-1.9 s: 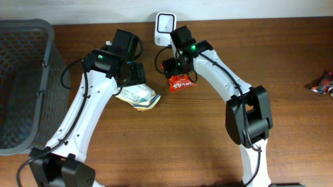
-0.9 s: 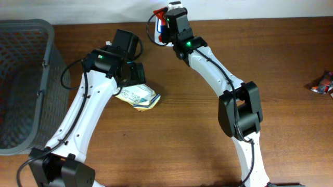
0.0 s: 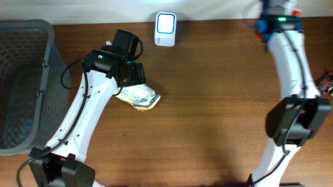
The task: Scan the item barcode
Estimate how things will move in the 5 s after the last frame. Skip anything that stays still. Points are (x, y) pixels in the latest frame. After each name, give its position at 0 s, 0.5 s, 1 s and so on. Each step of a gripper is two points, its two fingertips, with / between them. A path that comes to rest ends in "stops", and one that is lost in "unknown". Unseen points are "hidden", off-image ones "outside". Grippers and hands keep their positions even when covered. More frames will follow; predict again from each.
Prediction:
red snack packet: (276, 25) hidden (330, 87) hidden (330, 87) stops
yellow wipes pack: (137, 96) (137, 96) (137, 96) (137, 96) (137, 96) (137, 96) (137, 96) (133, 95) (133, 94) (153, 67) (172, 80)
robot's left gripper: (108, 83)/(136, 78) (108, 83)/(136, 78) (108, 83)/(136, 78) (108, 83)/(136, 78) (108, 83)/(136, 78) (109, 82)/(136, 77) (124, 101)/(148, 103) (141, 103)/(158, 110) (147, 107)/(147, 107) (156, 65)/(156, 65) (161, 70)/(161, 70)
robot's right gripper: (276, 29)/(276, 29) outside (332, 64)/outside (231, 57)/(258, 64) (223, 59)/(249, 64) stops

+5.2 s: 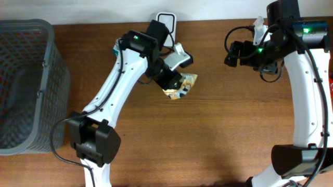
yellow wipes pack: (180, 85) (184, 92) (188, 100) (189, 102) (187, 100) (183, 95) (182, 94) (182, 94) (181, 94) stops
robot's left gripper: (178, 86)/(178, 86) (162, 70)/(174, 76) (188, 106)/(188, 106) (170, 98)/(170, 98) (206, 106)/(206, 106) (170, 99)/(170, 99) (153, 83)/(153, 83) (157, 83)/(157, 83) (152, 82)/(152, 82) (162, 83)/(162, 83) (146, 94)/(146, 94)
robot's right gripper: (223, 60)/(249, 64) (223, 60)/(249, 64) (223, 60)/(249, 64) (223, 60)/(249, 64) (223, 60)/(249, 64) (223, 60)/(249, 64) (223, 59)/(249, 64) (203, 65)/(207, 66) (189, 88)/(189, 88) (187, 94)/(187, 94) (187, 94)/(187, 94)

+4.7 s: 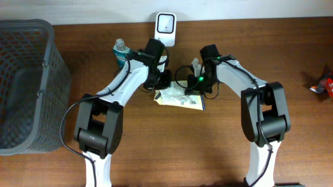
yellow wipes pack: (180, 95) (179, 95) (177, 95) (177, 94) (179, 93) (181, 92) (183, 91) (183, 91) (186, 91) (184, 89) (170, 82)
robot's left gripper: (165, 88)/(165, 88) (151, 80)/(151, 80) (141, 102)/(141, 102) (164, 83)/(164, 83) (152, 75)/(152, 75) (164, 96)/(164, 96) (158, 89)/(158, 89) (159, 88)/(159, 88) (148, 78)/(171, 76) (167, 86)/(167, 86) (145, 78)/(145, 78)
robot's right gripper: (187, 94)/(187, 94) (187, 94)/(187, 94) (187, 94)/(187, 94) (187, 94)/(187, 94) (192, 92)/(195, 92) (196, 104)/(196, 104) (195, 91)/(195, 91) (201, 89)/(201, 89) (210, 80)/(233, 82) (225, 77)/(247, 86) (225, 77)/(247, 86)

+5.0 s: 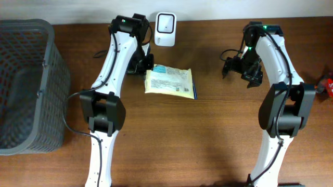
yellow wipes pack: (170, 82) (169, 85) (169, 85) (171, 85) (135, 62) (132, 71) (141, 89) (111, 73) (115, 89) (108, 84) (125, 79)
robot's left gripper: (145, 78)/(145, 78) (136, 74)/(152, 74) (133, 79)/(156, 79) (149, 89)/(157, 88) (130, 67)/(130, 67) (108, 54)/(108, 54) (127, 75)/(127, 75) (108, 67)/(108, 67) (107, 85)/(107, 85) (68, 74)/(68, 74) (126, 86)/(126, 86)

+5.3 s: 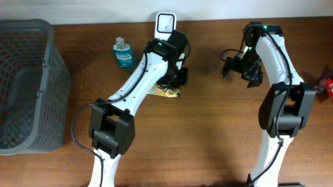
yellow wipes pack: (161, 85) (166, 87) (168, 87) (168, 89) (169, 95) (171, 103) (167, 73) (163, 44) (203, 48) (271, 75) (304, 88)
robot's left gripper: (177, 87)/(178, 87) (136, 64)/(154, 62) (87, 65)/(114, 58) stops
robot's right gripper: (225, 77)/(247, 86) (224, 77)/(246, 86) (169, 77)/(181, 72) (166, 91)/(173, 84) (172, 103)/(187, 88) (172, 112)/(185, 96) (179, 85)/(180, 84) (172, 37)/(173, 37) (195, 36)/(195, 36) (318, 54)/(320, 56) (264, 45)/(274, 52)

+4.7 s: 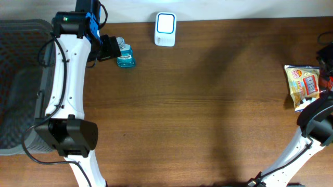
teal mouthwash bottle: (124, 54) (124, 54) (124, 54) (124, 54) (124, 54) (125, 54) (127, 54) (131, 52) (134, 47) (135, 42) (135, 41)
robot's left gripper: (87, 64)/(114, 56) (87, 64)/(114, 56) (87, 63)/(114, 56) (31, 22)/(56, 6) (29, 21)/(54, 5) (31, 26)/(56, 11) stops
robot's right gripper: (321, 61)/(327, 68) (189, 44)/(204, 44) (172, 57)/(193, 52) (134, 48)/(152, 40) (114, 51)/(134, 43) (113, 46)/(131, 41) (120, 47)/(132, 43) (134, 45)/(144, 43) (124, 44)/(140, 41) (132, 49)/(146, 49) (141, 45)/(156, 43)

